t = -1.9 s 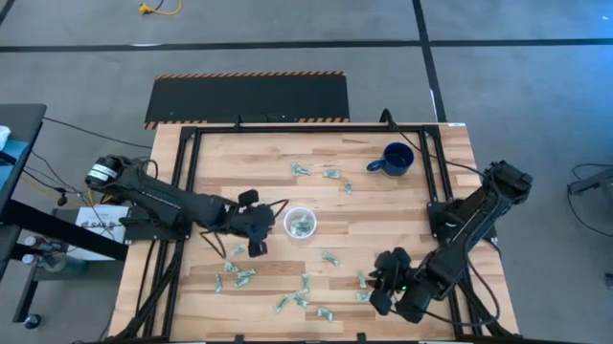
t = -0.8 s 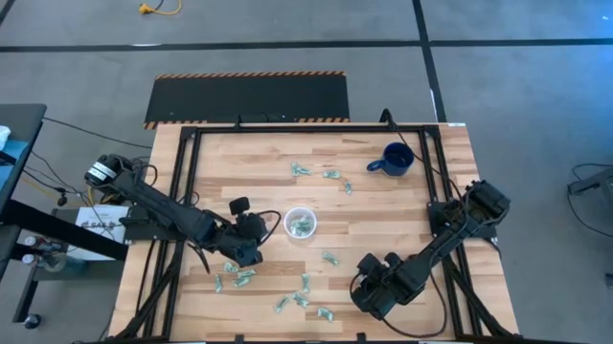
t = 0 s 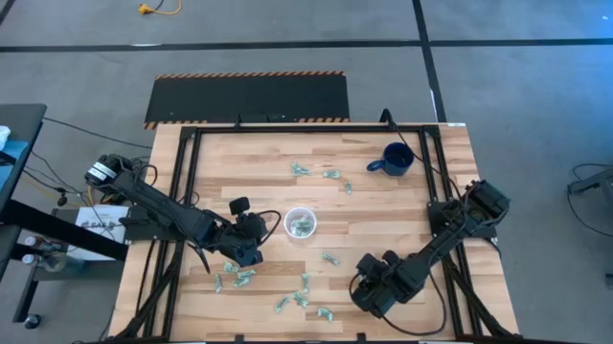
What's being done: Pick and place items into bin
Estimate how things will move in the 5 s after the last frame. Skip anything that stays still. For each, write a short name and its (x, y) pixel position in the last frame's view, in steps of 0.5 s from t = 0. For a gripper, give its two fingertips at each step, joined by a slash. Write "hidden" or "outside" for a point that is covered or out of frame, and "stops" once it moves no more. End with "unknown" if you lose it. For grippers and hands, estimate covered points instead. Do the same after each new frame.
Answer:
robot's left gripper: (265, 223)/(267, 231) (265, 223)/(267, 231) (266, 223)/(268, 231) (266, 224)/(268, 231) (266, 223)/(268, 231) (266, 222)/(268, 229) (256, 218)/(258, 225) (254, 219)/(256, 227) (243, 245)/(244, 252) (234, 244)/(237, 250) (235, 244)/(239, 252)
robot's right gripper: (361, 283)/(367, 275) (357, 280)/(363, 273) (358, 279)/(363, 273) (356, 277)/(360, 272) (354, 273)/(355, 272) (327, 241)/(327, 241) (306, 226)/(306, 225) (302, 223)/(303, 218) (318, 236)/(319, 230) (329, 248)/(331, 242) (330, 249)/(331, 243)

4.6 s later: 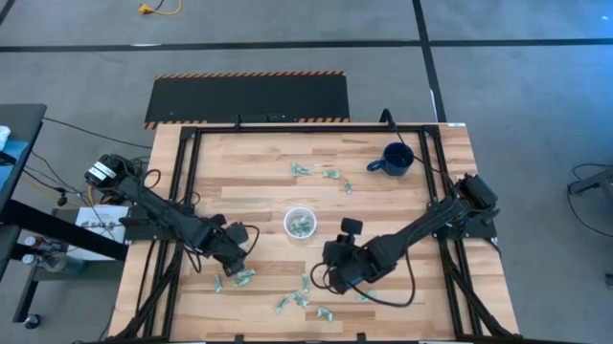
robot's left gripper: (234, 245)/(237, 251) (234, 244)/(238, 253) (232, 244)/(236, 254) (236, 249)/(237, 252) (253, 240)/(253, 240) (293, 225)/(293, 225) (297, 221)/(297, 221) (297, 222)/(297, 225) (280, 226)/(280, 232) (279, 237)/(280, 244) (286, 235)/(286, 243)
robot's right gripper: (330, 249)/(331, 243) (330, 249)/(331, 243) (330, 249)/(331, 243) (330, 249)/(332, 243) (332, 247)/(334, 241) (334, 249)/(336, 243) (334, 252)/(336, 246) (334, 252)/(336, 246) (357, 276)/(359, 270) (375, 303)/(375, 296) (371, 302)/(371, 294)

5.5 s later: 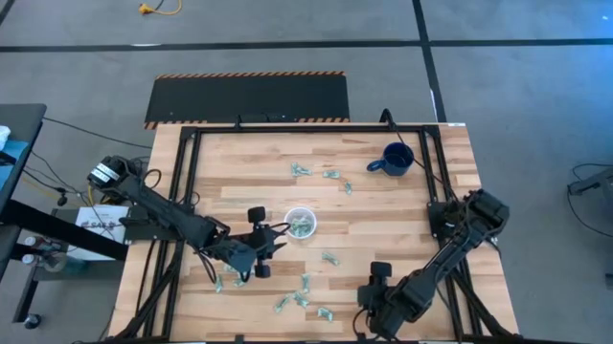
robot's left gripper: (286, 235)/(286, 242) (286, 235)/(286, 242) (286, 235)/(286, 242) (286, 235)/(286, 242) (286, 235)/(286, 242) (286, 235)/(286, 242) (285, 232)/(286, 239) (268, 226)/(270, 233) (260, 230)/(262, 236) (255, 250)/(255, 257) (249, 265)/(250, 272)
robot's right gripper: (366, 303)/(366, 288) (365, 303)/(365, 291) (363, 300)/(364, 290) (364, 303)/(364, 293) (365, 304)/(365, 295) (364, 299)/(363, 298) (333, 272)/(333, 272) (301, 233)/(301, 233) (297, 223)/(297, 222) (306, 225)/(307, 218) (341, 234)/(342, 227)

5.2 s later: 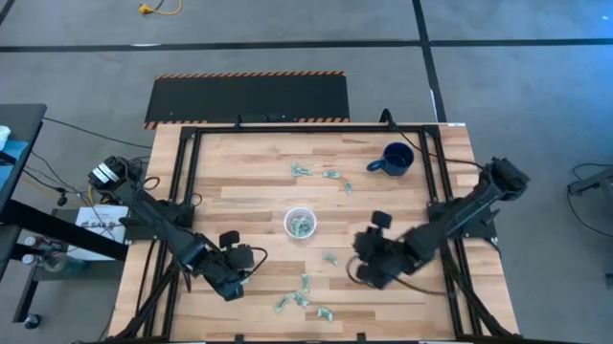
green wrapped candy: hidden (246, 273) hidden hidden hidden hidden hidden (302, 221) stops
robot's left gripper: (249, 265)/(250, 272) (246, 267)/(248, 277) (249, 266)/(251, 276) (252, 265)/(252, 271) (259, 268)/(259, 269) (295, 231)/(295, 231) (306, 220)/(306, 220) (301, 217)/(301, 218) (300, 216)/(300, 223) (288, 216)/(289, 224) (279, 225)/(280, 233)
robot's right gripper: (353, 244)/(356, 236) (358, 251)/(361, 243) (357, 248)/(360, 241) (357, 247)/(360, 240) (357, 247)/(360, 240) (356, 245)/(359, 237) (355, 245)/(358, 238) (352, 246)/(356, 238) (349, 247)/(353, 240) (346, 271)/(348, 264) (342, 269)/(345, 261)

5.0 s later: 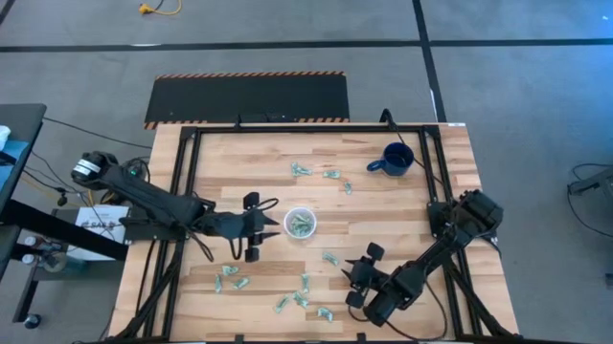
green wrapped candy: (330, 258) (330, 258) (330, 258) (330, 258) (323, 253) (306, 233) (301, 224) stops
robot's left gripper: (279, 225)/(280, 233) (279, 229)/(279, 237) (279, 234)/(279, 242) (279, 235)/(279, 243) (279, 235)/(279, 243) (278, 235)/(278, 243) (278, 235)/(278, 243) (277, 237)/(276, 245) (243, 259)/(244, 266) (231, 267)/(234, 274) (227, 263)/(230, 270)
robot's right gripper: (342, 269)/(345, 261) (334, 268)/(339, 255) (333, 265)/(337, 254) (334, 261)/(335, 257) (324, 255)/(324, 255) (307, 230)/(307, 229) (306, 227)/(307, 225) (309, 228)/(311, 221) (337, 225)/(341, 219) (342, 225)/(345, 218) (341, 220)/(345, 214)

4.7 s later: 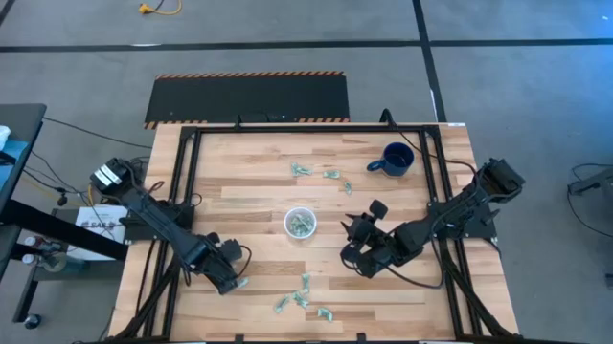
robot's left gripper: (227, 265)/(229, 271) (226, 261)/(228, 267) (235, 262)/(235, 262) (269, 223)/(269, 223) (296, 219)/(296, 219) (297, 223)/(297, 223) (296, 222)/(296, 224) (291, 209)/(292, 215) (287, 213)/(288, 219) (279, 215)/(281, 222) (268, 221)/(269, 227)
robot's right gripper: (342, 221)/(345, 215) (341, 220)/(345, 214) (341, 220)/(345, 214) (341, 221)/(345, 215) (341, 221)/(345, 215) (341, 221)/(345, 215) (341, 221)/(345, 214) (344, 209)/(349, 204) (349, 200)/(353, 196) (350, 183)/(355, 179) (345, 186)/(353, 181)

